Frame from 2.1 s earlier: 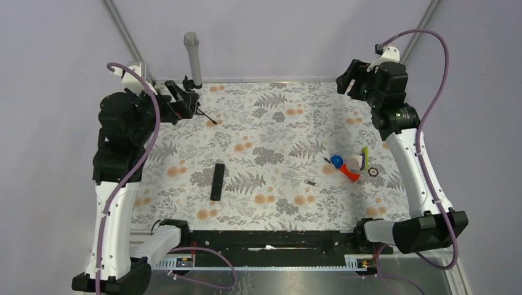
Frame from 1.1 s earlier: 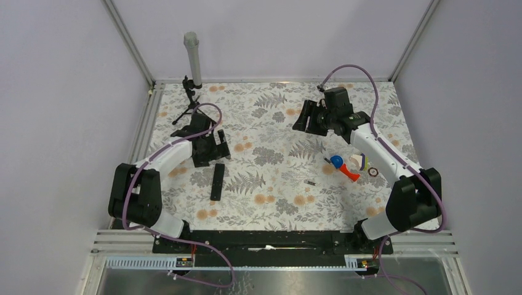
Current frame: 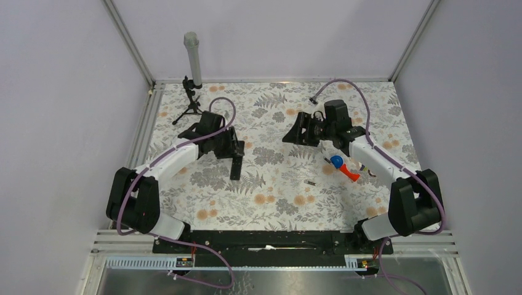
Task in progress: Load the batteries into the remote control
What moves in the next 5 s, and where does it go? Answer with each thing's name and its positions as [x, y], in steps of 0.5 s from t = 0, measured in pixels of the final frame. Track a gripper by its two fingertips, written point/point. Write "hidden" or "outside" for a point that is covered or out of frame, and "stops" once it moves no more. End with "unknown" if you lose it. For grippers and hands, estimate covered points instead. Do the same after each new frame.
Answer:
black remote control: [237, 161] [261, 123] [263, 111] [262, 107] [258, 112] [257, 108] [257, 113] [261, 126] [262, 132] [261, 127] [260, 108]
black battery cover: [240, 147] [262, 105] [263, 92] [262, 87] [255, 94] [256, 90] [259, 94] [268, 108] [270, 114] [270, 110] [275, 94]
robot's left gripper: [235, 156]/[243, 154] [261, 116]/[264, 114] [264, 103]/[265, 101] [257, 104]/[261, 100] [242, 110]/[256, 104] [257, 113]/[262, 112] [258, 116]/[259, 116] [261, 130]/[262, 131] [263, 137]/[263, 138] [261, 133]/[264, 138] [254, 113]/[258, 115]
robot's right gripper: [282, 140]/[293, 142] [270, 134]/[273, 131] [263, 127]/[260, 124] [255, 126]/[255, 124] [253, 130]/[259, 126] [250, 126]/[257, 124] [251, 137]/[262, 129] [270, 115]/[273, 105] [265, 119]/[262, 115] [265, 119]/[264, 118] [265, 98]/[266, 98]

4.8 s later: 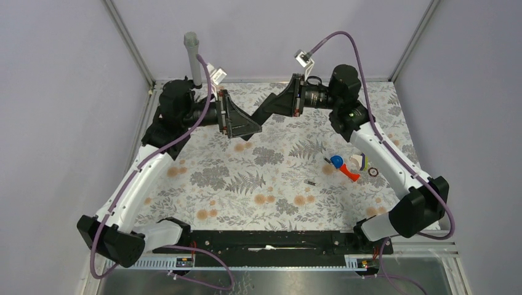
black remote control: [259, 117] [261, 91] [261, 86] [258, 90] [258, 100] [256, 100] [255, 100] [253, 101] [251, 102] stops
black battery cover: [272, 100] [282, 81] [284, 81] hidden hidden hidden [275, 103] [273, 104] [271, 104] stops
robot's left gripper: [256, 120]/[262, 126] [252, 95]/[252, 89] [257, 88]/[257, 84] [254, 87]/[255, 86] [255, 101]/[255, 100] [252, 99]/[252, 98] [250, 98]/[250, 97] [247, 97]/[247, 96] stops
robot's right gripper: [263, 108]/[263, 107] [272, 83]/[273, 84] [275, 79]/[275, 80] [271, 82]/[272, 90] [264, 99]/[266, 101] [265, 102]/[266, 102] [269, 104]/[269, 103] [269, 100]/[271, 102] [272, 102]/[274, 104] stops

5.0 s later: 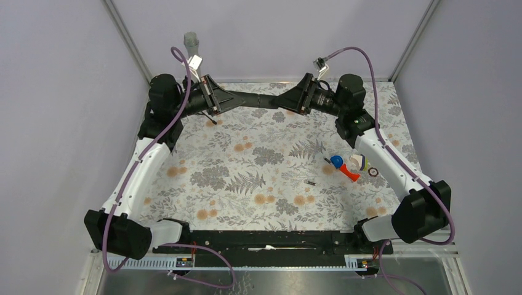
black remote control: [249, 100] [249, 101] [250, 102] [249, 102] [249, 103] [231, 105] [216, 108] [212, 109] [211, 110] [225, 118] [244, 135]
black battery cover: [268, 102] [269, 103] [270, 103] [269, 103] [269, 104] [279, 107] [287, 121] [289, 134] [293, 145] [294, 149] [294, 149]
robot's left gripper: [244, 100]/[245, 99] [244, 101]/[245, 101] [245, 102]/[247, 101] [244, 102]/[245, 102] [247, 103]/[248, 103] [238, 106]/[240, 106] [220, 111]/[222, 110] [214, 110]/[217, 109] [213, 109]/[215, 108] [225, 119]/[227, 119] [244, 136]/[245, 137]
robot's right gripper: [273, 99]/[277, 102] [275, 102]/[275, 103] [275, 102]/[277, 104] [275, 100]/[276, 102] [273, 101]/[273, 102] [277, 103]/[277, 103] [287, 123]/[287, 123] [289, 131]/[289, 131] [291, 140]/[295, 143] [295, 137]/[305, 142] [264, 138]/[267, 132]

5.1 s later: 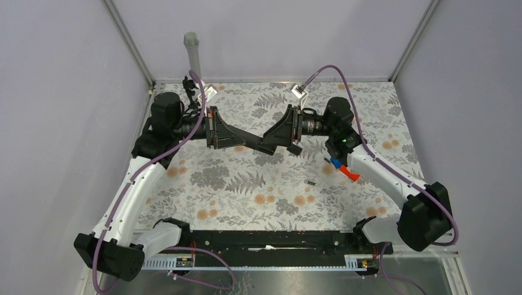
black remote control: [250, 140] [250, 141] [250, 116] [249, 108] [242, 108] [232, 113] [227, 112] [225, 112] [228, 113] [237, 116] [237, 114]
small dark battery: [310, 183] [310, 183] [310, 183] [310, 183] [310, 183] [310, 183] [310, 183] [310, 183] [307, 181] [299, 172] [286, 147]
robot's left gripper: [245, 139]/[246, 140] [244, 138]/[245, 141] [243, 116]/[247, 117] [249, 103]/[251, 102] [248, 104]/[249, 104] [234, 109]/[235, 110] [229, 108]/[231, 108] [227, 107]/[229, 107] [232, 109]/[233, 110] [241, 113]/[241, 113] [239, 108]/[240, 108]
robot's right gripper: [262, 140]/[263, 135] [260, 146]/[260, 146] [258, 122]/[258, 121] [255, 117]/[255, 117] [261, 121]/[268, 120] [294, 155]/[308, 156] [300, 185]/[313, 180] [308, 184]/[314, 181] [307, 181]/[308, 181] [297, 172]/[299, 172] [285, 136]/[287, 136]

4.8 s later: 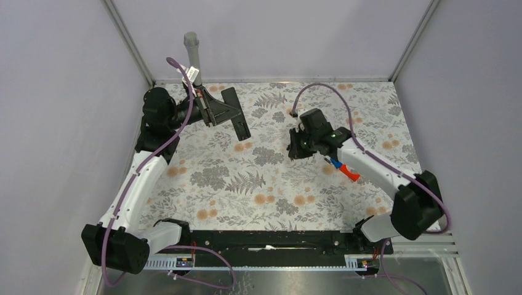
black remote control: [237, 114] [238, 113] [240, 111] [240, 111] [239, 110] [239, 109] [239, 109] [240, 108] [238, 104] [236, 100] [235, 98]
small dark battery: [292, 158] [275, 130] [255, 118] [247, 125] [246, 124] [246, 123] hidden [248, 123] [247, 119] hidden hidden
robot's left gripper: [240, 109]/[240, 110] [239, 111]/[240, 110] [242, 104]/[243, 104] [244, 106]/[244, 105] [244, 105]/[244, 104] [244, 104]/[244, 103] [244, 104]/[244, 103] [243, 103]/[243, 103] [241, 98]/[241, 97] [239, 93]/[239, 93] [238, 92]/[238, 92]
robot's right gripper: [290, 155]/[291, 155] [278, 121]/[279, 121] [253, 110]/[254, 109] [248, 121]/[249, 119] [244, 125]/[247, 123] [243, 126]/[247, 123] [241, 123]/[249, 118] [239, 113]/[260, 107] [242, 107]/[260, 113] [237, 107]/[250, 116] [238, 104]/[248, 114]

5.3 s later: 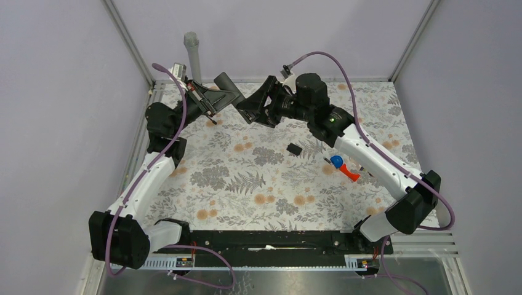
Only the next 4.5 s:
robot's right gripper: [238, 106]/[247, 115] [238, 107]/[245, 116] [239, 108]/[245, 115] [239, 107]/[244, 114] [244, 99]/[254, 110] [251, 104]/[261, 106] [253, 107]/[261, 105] [253, 115]/[260, 112] [251, 117]/[256, 114] [250, 118]/[255, 115]

